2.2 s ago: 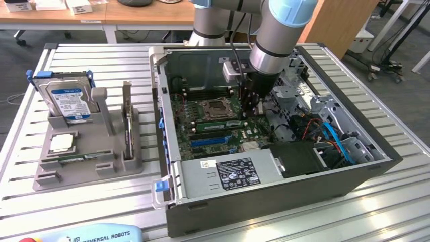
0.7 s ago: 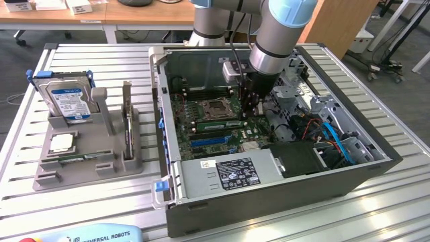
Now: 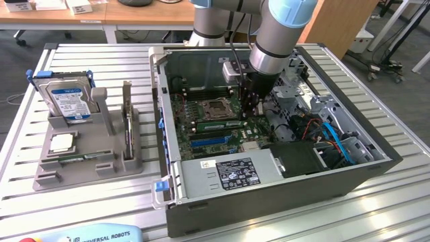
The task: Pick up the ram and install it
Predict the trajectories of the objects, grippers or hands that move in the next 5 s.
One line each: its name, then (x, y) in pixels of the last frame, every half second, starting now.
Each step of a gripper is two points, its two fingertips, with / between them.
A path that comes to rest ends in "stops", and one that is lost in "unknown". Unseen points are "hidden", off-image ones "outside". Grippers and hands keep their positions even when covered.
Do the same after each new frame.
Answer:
black robot gripper: (245, 118)/(245, 115) (245, 117)/(245, 115) (245, 117)/(245, 114) (245, 115)/(246, 112) (245, 113)/(246, 110) (246, 111)/(247, 108) (244, 111)/(244, 109) (241, 112)/(242, 109) (238, 112)/(239, 110) (234, 113)/(234, 110) (229, 114)/(230, 111)

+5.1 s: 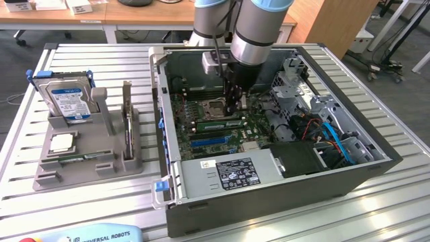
black robot gripper: (228, 114)/(229, 112) (224, 116)/(224, 113) (220, 117)/(220, 114) (217, 117)/(217, 114) (214, 118)/(214, 115) stops

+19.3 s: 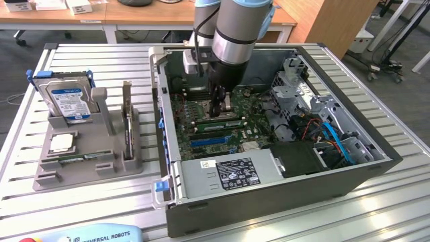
black robot gripper: (214, 117)/(214, 114) (216, 117)/(217, 114) (219, 116)/(219, 114) (221, 116)/(222, 113) (224, 115)/(224, 112) (227, 114)/(228, 111) stops

